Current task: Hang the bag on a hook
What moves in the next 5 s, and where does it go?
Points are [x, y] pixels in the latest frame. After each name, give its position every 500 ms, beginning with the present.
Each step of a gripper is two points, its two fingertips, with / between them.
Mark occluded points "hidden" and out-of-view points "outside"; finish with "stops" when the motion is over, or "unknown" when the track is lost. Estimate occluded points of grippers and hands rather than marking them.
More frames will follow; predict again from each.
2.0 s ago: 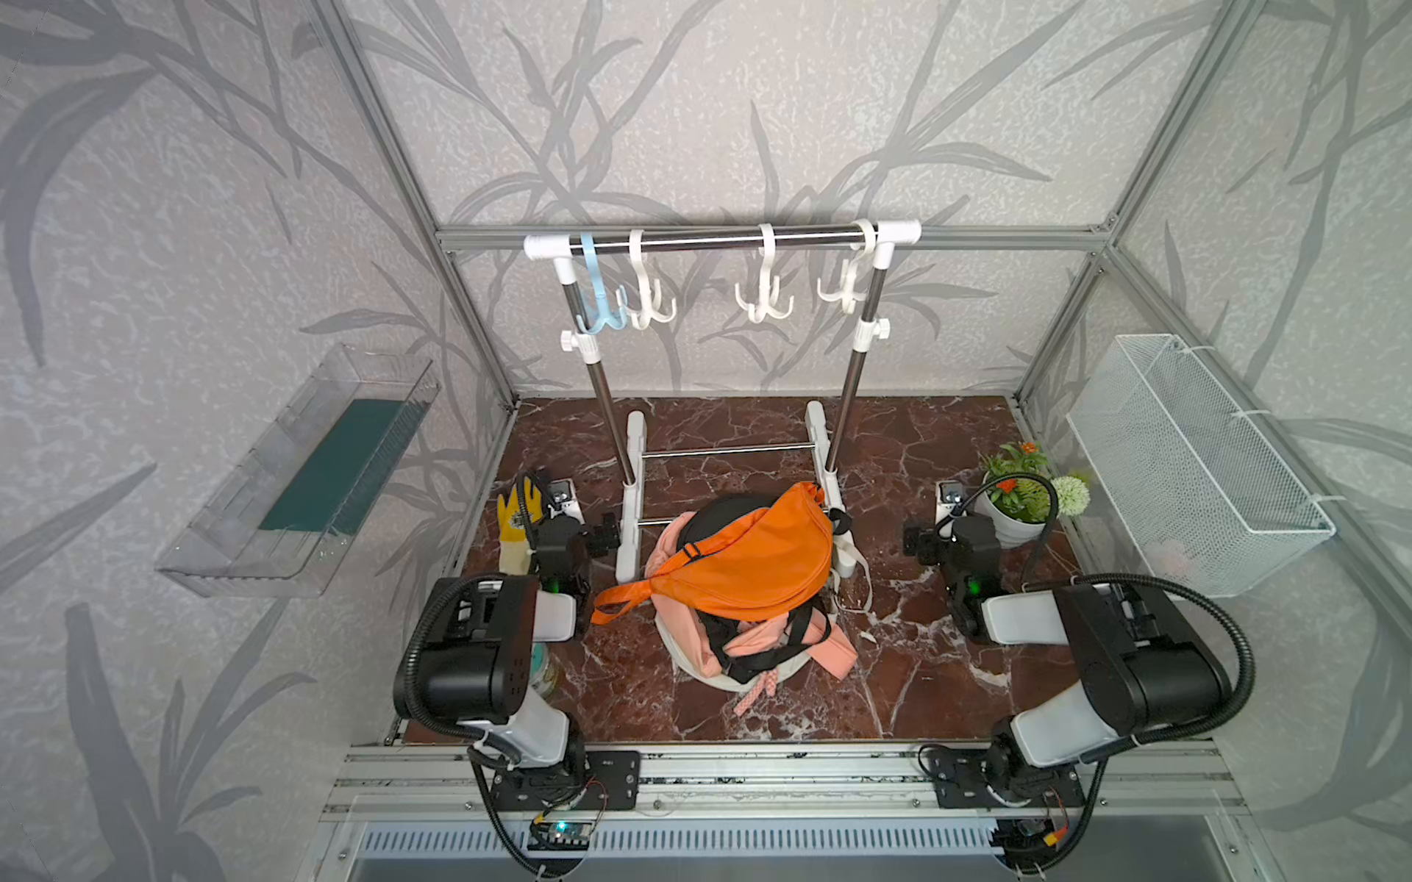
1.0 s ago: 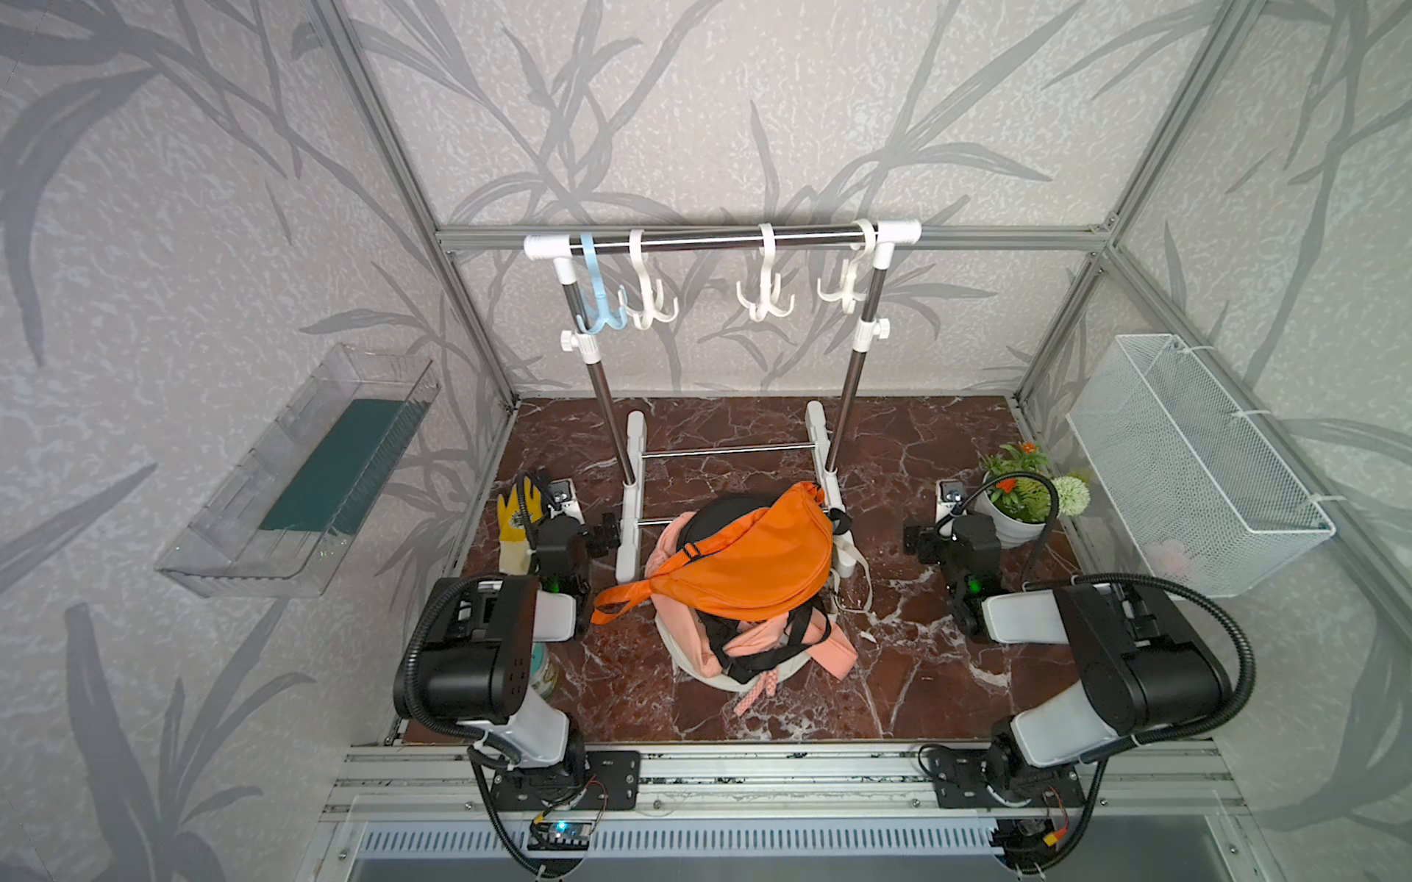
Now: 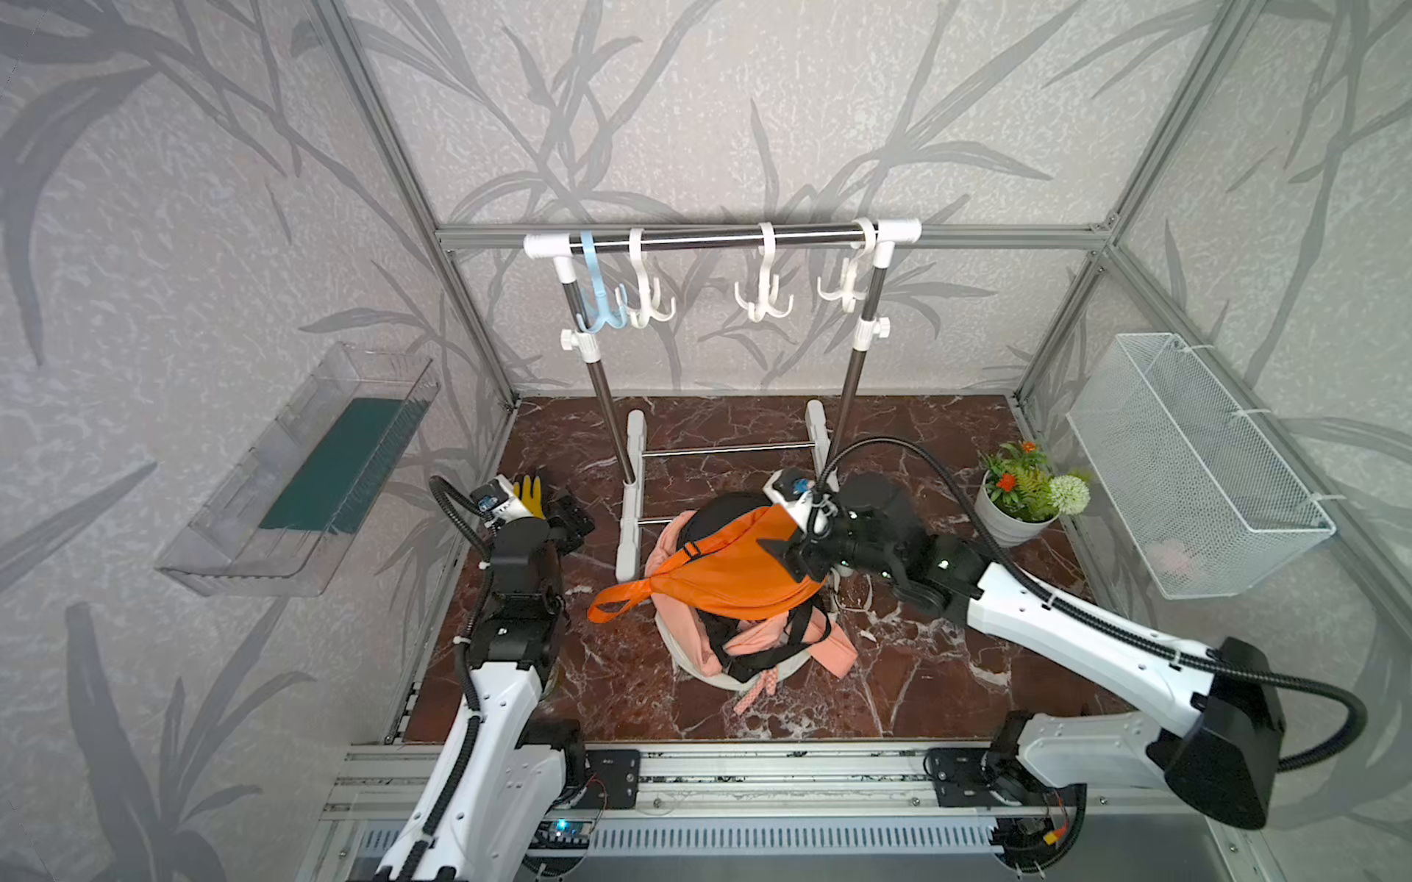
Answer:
orange sling bag: [746, 562] [748, 554] [757, 532] [779, 497] [800, 486] [849, 457] [921, 438] [927, 412] [910, 408] [900, 412] [869, 420]
robot's left gripper: [511, 520]/[564, 489] [530, 526]/[579, 495] [565, 482]/[611, 469] [646, 454]/[694, 473] [663, 463]/[681, 470] [736, 366]/[737, 367] [801, 390]/[801, 391] [846, 372]/[847, 372] [849, 370]/[850, 370] [852, 379]/[853, 379] [818, 417]/[848, 423]
robot's right gripper: [762, 541]/[791, 502] [701, 633]/[713, 590] [737, 532]/[738, 530] [772, 491]/[773, 489] [797, 485]/[798, 482] [860, 444]/[862, 442] [935, 408]/[938, 408] [939, 377]/[942, 377] [917, 374]/[919, 373] [907, 383]/[910, 383] [884, 417]/[913, 413]

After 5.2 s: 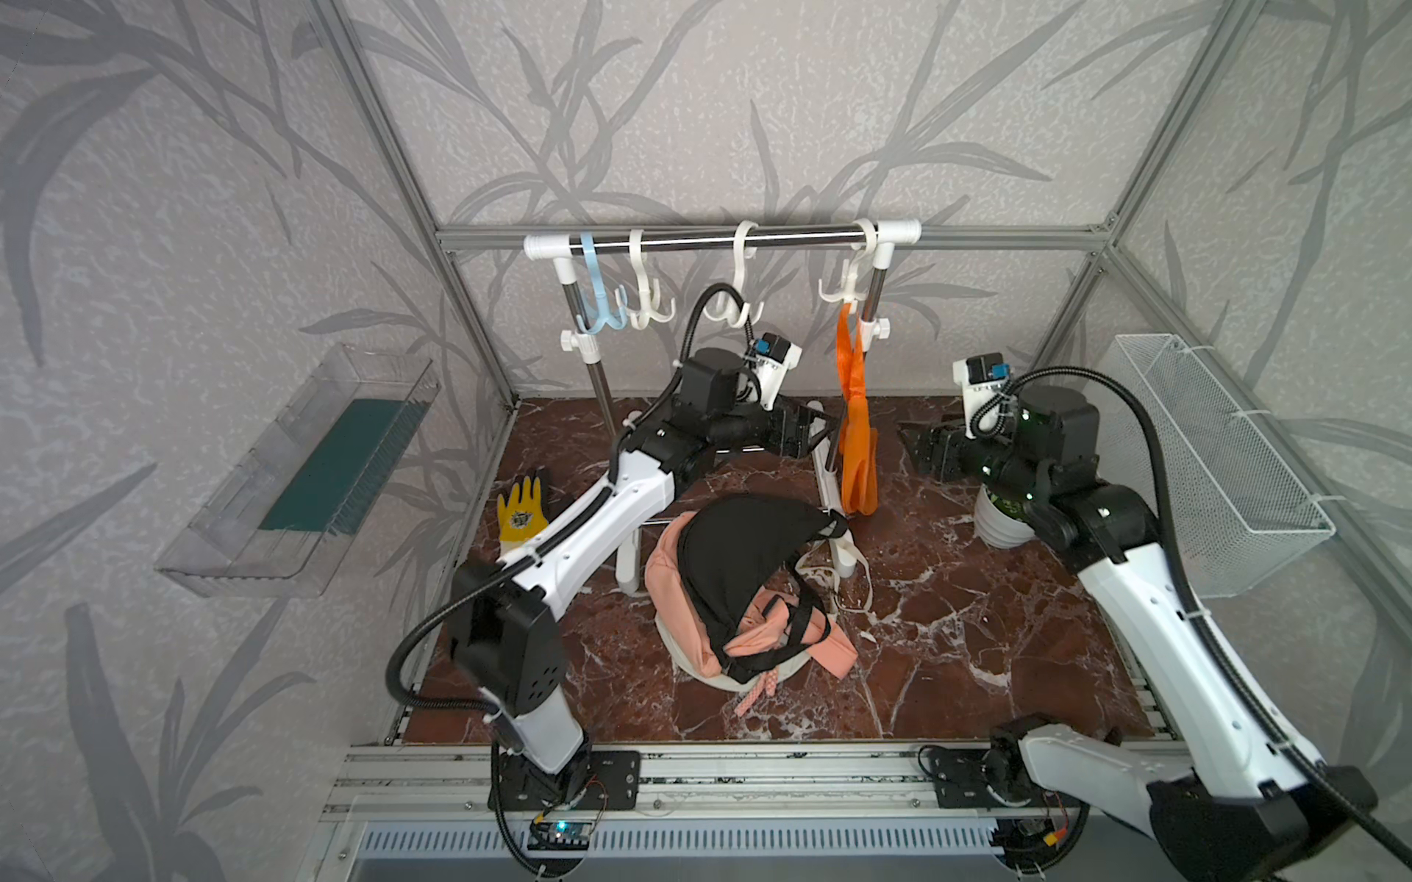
black sling bag: [748, 567] [744, 587] [744, 602] stops
cream sling bag: [739, 624] [739, 644] [741, 659] stops
white and steel rack: [726, 397] [708, 430] [699, 445] [699, 445] [699, 445] [699, 445] [699, 445] [699, 445] [698, 444] [705, 439] [716, 434]
white multi-prong hook: [737, 287] [633, 333] [626, 354] [656, 338] [652, 335] [651, 338] [654, 340] [656, 342] [653, 339] [663, 335] [677, 329]
robot's left gripper: [803, 409]/[839, 425] [743, 428]/[787, 454] [730, 399]/[782, 431] [762, 383]/[810, 417] [777, 406]/[820, 430] [782, 431]/[816, 465] [773, 422]/[804, 476] [729, 443]/[767, 505] [612, 484]/[677, 519] [567, 498]/[636, 497] [543, 479]/[607, 463]
robot's right gripper: [897, 427]/[939, 420] [834, 536]/[869, 505] [793, 581]/[824, 551] [821, 537]/[857, 516] [838, 538]/[876, 519] [807, 598]/[829, 558] [814, 556]/[844, 525] [835, 451]/[874, 432] [810, 396]/[850, 382] [828, 378]/[843, 374] [841, 376]/[853, 373]

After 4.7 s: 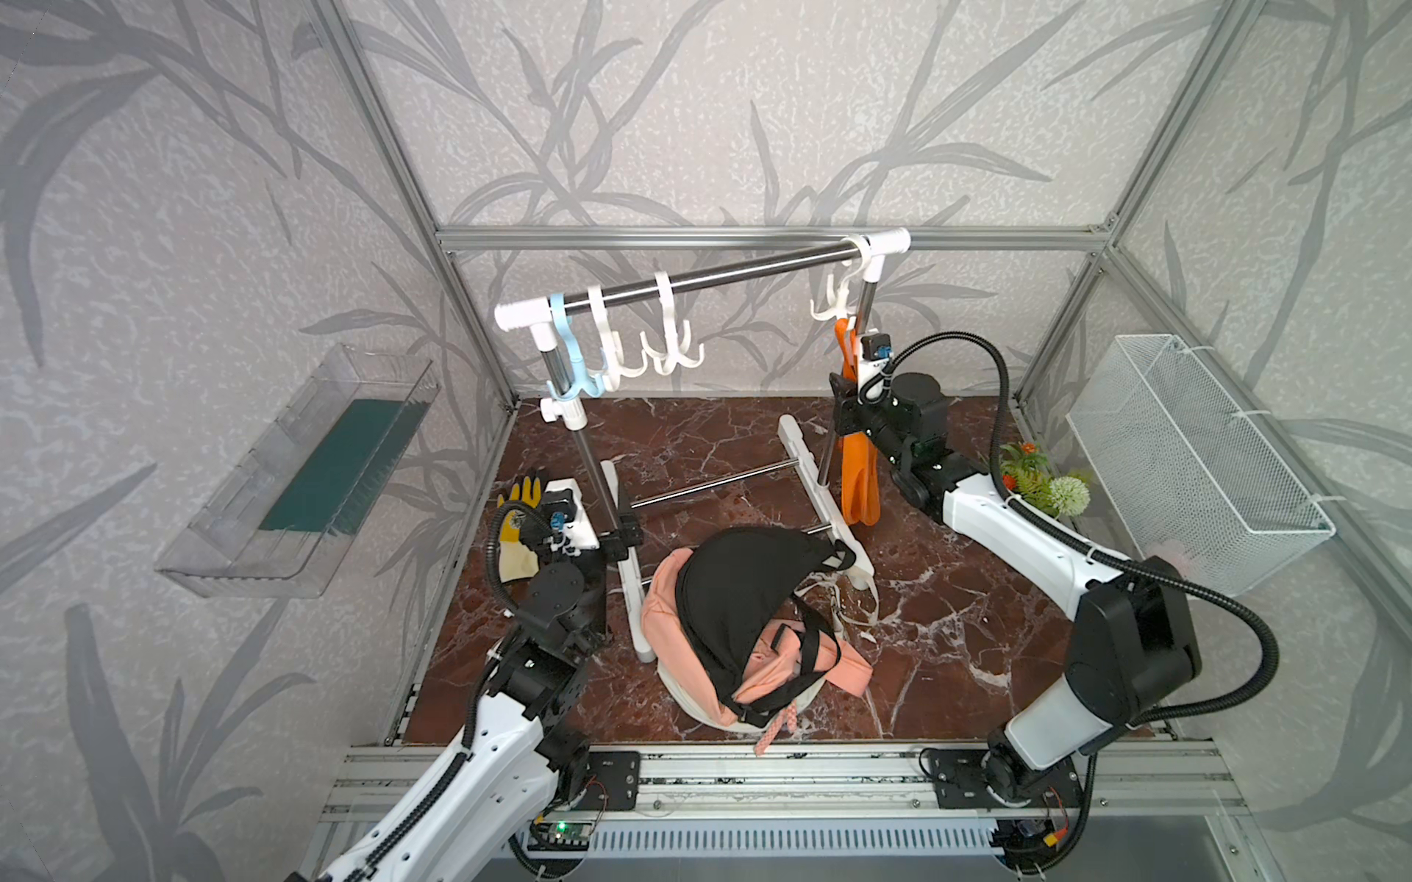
black sling bag: [748, 602] [750, 602] [750, 602] [750, 602] [750, 602] [750, 602] [750, 602] [750, 592] [761, 576] [770, 569] [733, 531]
white and steel rack: [710, 437] [720, 432] [733, 424] stops
robot's left gripper: [550, 492]/[619, 482] [554, 459]/[616, 445] [558, 417]/[615, 404] [566, 408]/[620, 398] [561, 426]/[613, 415] [550, 456]/[604, 445] [564, 468]/[616, 462] [643, 486]/[686, 496] [736, 527]/[777, 556] [773, 545]/[797, 559] [687, 491]/[688, 491]
robot's right gripper: [833, 376]/[846, 373] [845, 375]/[857, 372] [851, 380]/[864, 378] [838, 414]/[885, 402] [866, 493]/[910, 479] [822, 624]/[848, 610] [802, 633]/[808, 631] [785, 533]/[785, 532] [776, 486]/[777, 486] [776, 479]/[777, 479] [769, 495]/[798, 480]

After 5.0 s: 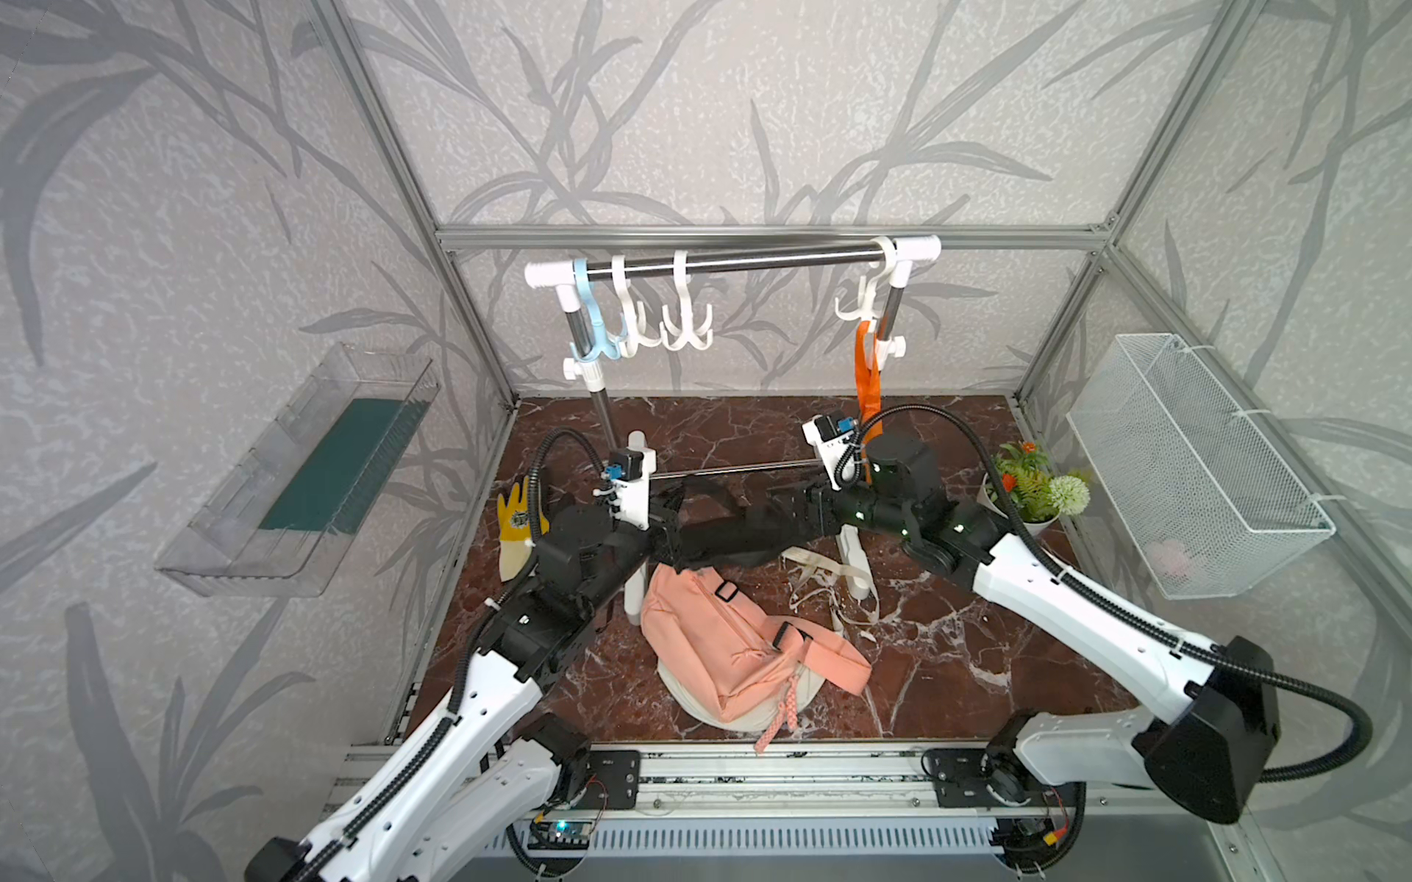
black sling bag: [733, 531] [718, 541] [710, 542] [709, 542] [708, 542] [700, 544] [706, 541] [717, 535] [725, 531] [717, 530] [757, 494]
robot's left gripper: [687, 491]/[688, 491] [667, 503]/[668, 504] [659, 506]/[660, 506] [656, 512]/[657, 512] [622, 515]/[664, 530] [616, 517]/[660, 531] [626, 485]/[670, 506] [708, 507]/[747, 533] [706, 497]/[707, 497] [701, 469]/[703, 470] [685, 398]/[687, 399]
robot's right gripper: [769, 495]/[798, 480] [780, 548]/[807, 524] [746, 544]/[761, 511] [745, 536]/[745, 535] [754, 509]/[760, 497] [749, 545]/[756, 524] [759, 520]/[759, 519] [752, 492]/[752, 492] [751, 502]/[752, 501] [730, 535]/[744, 512] [732, 414]/[733, 414]

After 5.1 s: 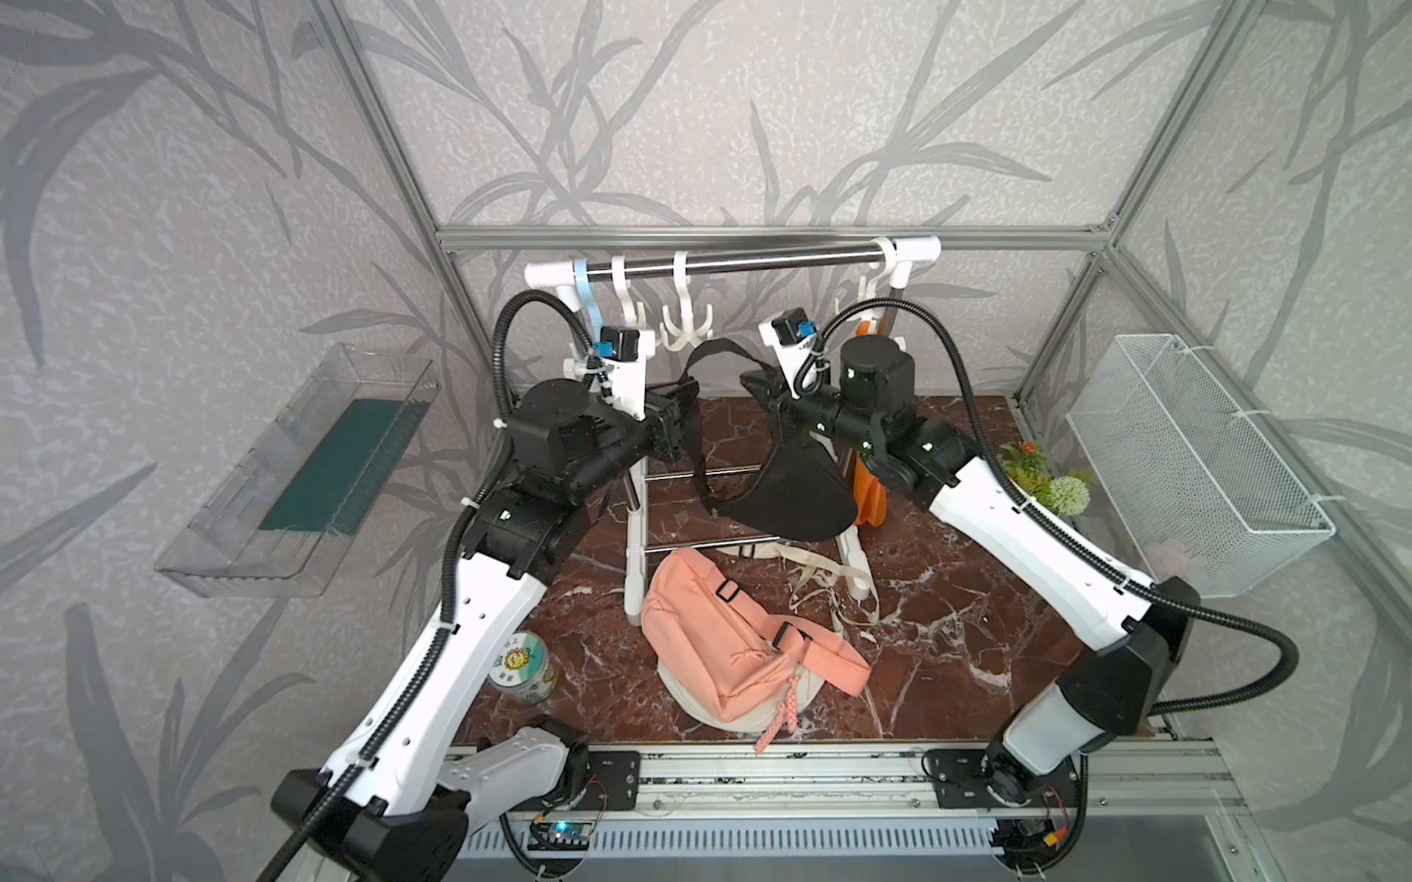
black sling bag: [779, 476] [733, 474] [750, 457] [760, 464] [748, 458] [736, 451] stops
robot's left gripper: [696, 386]/[697, 386] [708, 377]/[710, 378] [698, 377]/[699, 377] [677, 407]/[716, 415] [638, 423]/[683, 436] [587, 460]/[641, 463] [597, 483]/[649, 484] [655, 522]/[695, 534] [614, 518]/[660, 525] [624, 525]/[668, 532] [660, 537]/[700, 551]
robot's right gripper: [740, 380]/[741, 380] [721, 373]/[722, 372] [721, 373]/[721, 373] [731, 431]/[757, 413] [774, 531]/[800, 507] [712, 585]/[735, 566] [706, 565]/[707, 564] [713, 514]/[713, 514] [708, 568]/[729, 548] [712, 560]/[713, 560] [716, 519]/[717, 518]

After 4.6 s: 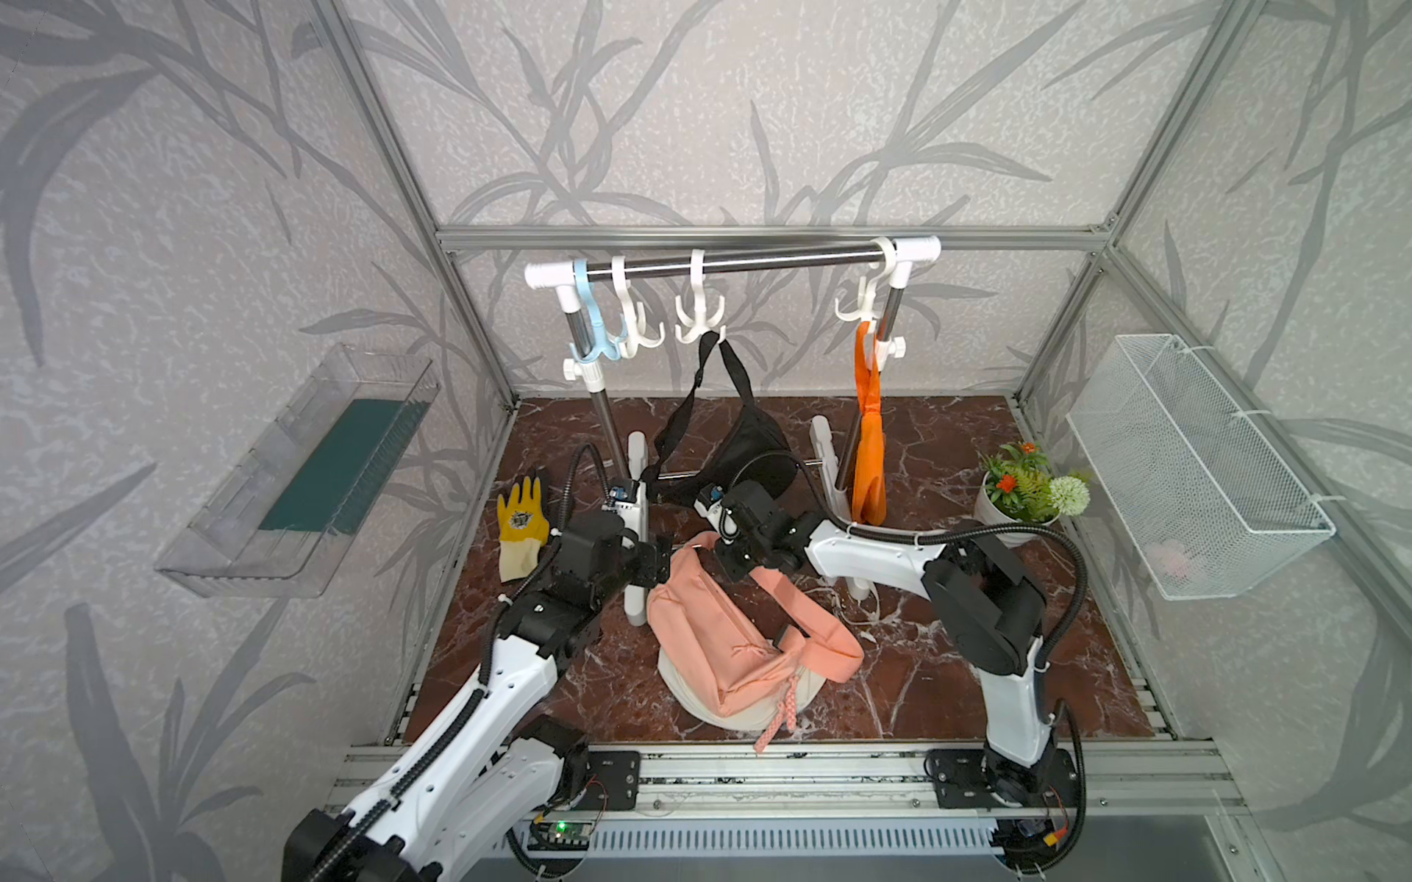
pink sling bag: [739, 635] [740, 635] [741, 635] [738, 633] [731, 628] [718, 595] [719, 555] [710, 551] [710, 549] [702, 550] [681, 543]
cream sling bag: [741, 659] [741, 659] [741, 659] [741, 659] [741, 658] [740, 632] [738, 613] [728, 620] stops
robot's left gripper: [629, 528]/[673, 536] [663, 536]/[702, 551] [660, 526]/[700, 541] [680, 530]/[706, 542] [697, 528]/[698, 528] [677, 516]/[678, 517] [648, 502]/[649, 503] [654, 496]/[656, 496] [654, 495]/[655, 495] [651, 494]/[652, 494] [642, 485]/[643, 485]
robot's right gripper: [713, 556]/[714, 556] [713, 524]/[724, 513] [732, 576]/[757, 556] [753, 567]/[782, 546] [740, 582]/[767, 558] [730, 552]/[733, 550] [736, 524]/[749, 514] [694, 550]/[721, 524] [683, 529]/[713, 503] [677, 501]/[703, 484] [713, 480]/[714, 480]

